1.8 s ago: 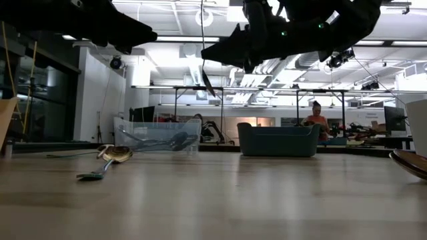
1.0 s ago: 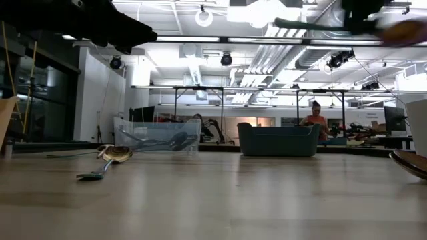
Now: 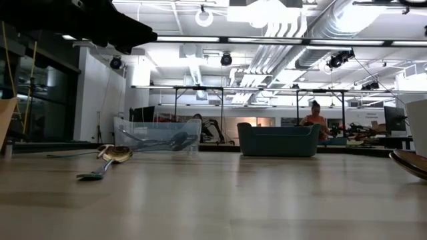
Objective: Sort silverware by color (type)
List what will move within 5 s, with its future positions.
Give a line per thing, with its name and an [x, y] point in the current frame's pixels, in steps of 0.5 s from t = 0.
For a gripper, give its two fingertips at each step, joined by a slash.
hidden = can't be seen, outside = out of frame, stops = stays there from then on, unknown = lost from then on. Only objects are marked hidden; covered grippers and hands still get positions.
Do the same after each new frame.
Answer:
robot's left gripper: [157, 36]/[152, 31] [157, 36]/[152, 32] [157, 36]/[152, 32] [157, 36]/[152, 32] [159, 25]/[154, 20] [157, 36]/[152, 31] [157, 36]/[153, 31] [157, 35]/[152, 30] [141, 76]/[122, 73] [128, 122]/[108, 125] [123, 148]/[100, 153]
robot's right gripper: outside outside outside outside/[370, 13] [230, 44]/[235, 46] [203, 33]/[205, 40] [198, 24]/[199, 31] [198, 24]/[198, 32] [198, 29]/[198, 36] [198, 31]/[198, 38] [198, 37]/[199, 43]

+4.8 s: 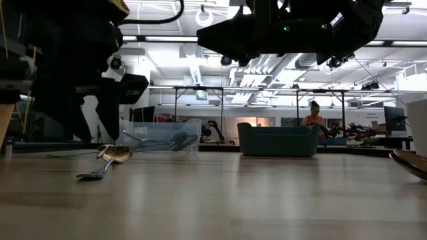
iridescent spoon: [109, 163] [112, 163] [118, 163] [122, 163] [129, 162] [115, 129] [122, 96] [129, 63] [136, 36] [143, 37] [151, 37]
robot's left gripper: [116, 137]/[92, 140] [128, 159]/[106, 165] [130, 163]/[108, 169] [131, 163]/[111, 166] [122, 164]/[121, 165] [110, 130]/[109, 130] [134, 43]/[134, 43] [133, 32]/[133, 32] [138, 35]/[138, 35] [138, 37]/[138, 37] [148, 36]/[148, 36]
robot's right gripper: [198, 35]/[199, 41] [198, 40]/[199, 46] [198, 40]/[199, 46] [198, 40]/[199, 46] [198, 40]/[199, 46] [198, 38]/[199, 44] [198, 31]/[199, 37] [198, 28]/[199, 34] [198, 22]/[200, 28] [198, 23]/[200, 29] [190, 18]/[192, 26]

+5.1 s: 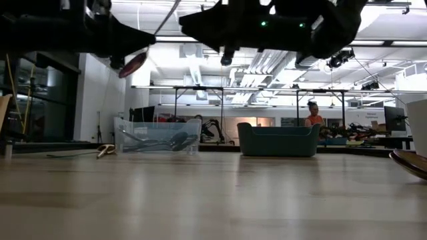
iridescent spoon: [153, 37] [162, 38] [171, 39] [180, 40] [180, 40] [180, 40] [180, 40] [180, 40] [180, 40] [181, 44] [192, 57]
robot's left gripper: [155, 39]/[155, 39] [174, 43]/[174, 43] [184, 47]/[184, 46] [184, 41]/[184, 41] [184, 41]/[184, 41] [184, 42]/[184, 42] [184, 42]/[184, 42] [184, 42]/[184, 42] [184, 42]/[184, 42] [183, 40]/[183, 37] [165, 29]/[162, 22]
robot's right gripper: [181, 22]/[184, 29] [178, 22]/[181, 30] [178, 22]/[181, 31] [178, 24]/[180, 32] [177, 26]/[180, 34] [177, 28]/[180, 36] [177, 28]/[180, 36] [178, 20]/[181, 29] [179, 24]/[180, 26] [179, 28]/[179, 28] [182, 49]/[183, 49]

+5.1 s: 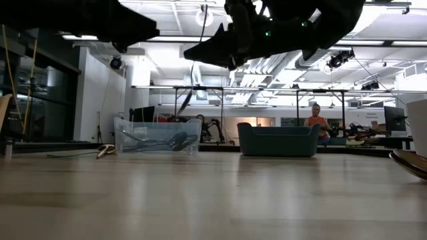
iridescent spoon: [195, 60] [197, 63] [199, 61] [224, 37] [328, 29] [417, 36] hidden hidden hidden hidden hidden
white cup: [419, 128] [419, 128] [419, 128] [419, 128] [419, 128] [419, 128] [421, 127] [423, 124] [425, 121] stops
robot's left gripper: [160, 32]/[157, 25] [155, 49]/[152, 46] [155, 50]/[152, 47] [154, 52]/[151, 48] stops
robot's right gripper: [185, 55]/[185, 55] [196, 79]/[196, 79] [185, 55]/[185, 56] [189, 14]/[190, 14] [299, 22]/[299, 22] outside outside outside outside outside outside

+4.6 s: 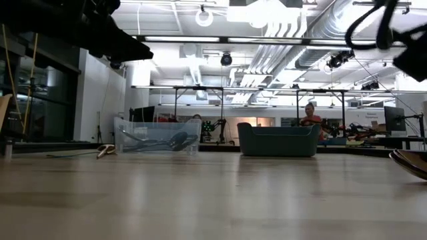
iridescent spoon with patterned handle: [414, 161] [414, 161] [414, 161] [414, 161] [414, 161] [415, 161] [382, 170] [293, 179] [281, 178] [274, 178] [272, 179]
gold spoon: [411, 167] [411, 167] [411, 167] [411, 167] [411, 167] [410, 168] [374, 175] [274, 182] [252, 182] [239, 182] [234, 183]
robot's right gripper: outside outside outside outside outside outside [404, 184]/[404, 184] [305, 177]/[305, 177] [299, 143]/[299, 143] [280, 147]/[265, 147] [290, 172]/[262, 167]

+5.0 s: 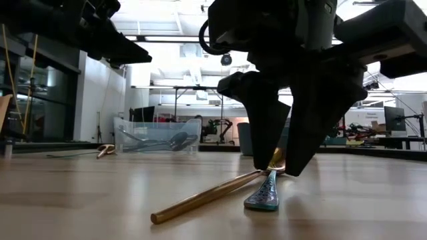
iridescent spoon with patterned handle: [272, 179] [297, 181] [308, 181] [318, 181] [296, 179] [289, 178] [286, 177] [268, 163] [280, 146] [266, 87] [235, 38]
gold spoon: [234, 183] [236, 183] [240, 182] [243, 181] [221, 174] [214, 171] [213, 171] [216, 170] [219, 170] stops
robot's right gripper: [290, 172]/[262, 167] [309, 176]/[281, 171] [315, 177]/[286, 171] [319, 183]/[290, 176] [307, 188]/[304, 188] [308, 189]/[307, 189] [307, 188]/[306, 188] [288, 168]/[288, 168] [297, 165]/[297, 165] [266, 85]/[266, 85] [233, 50]/[233, 50]

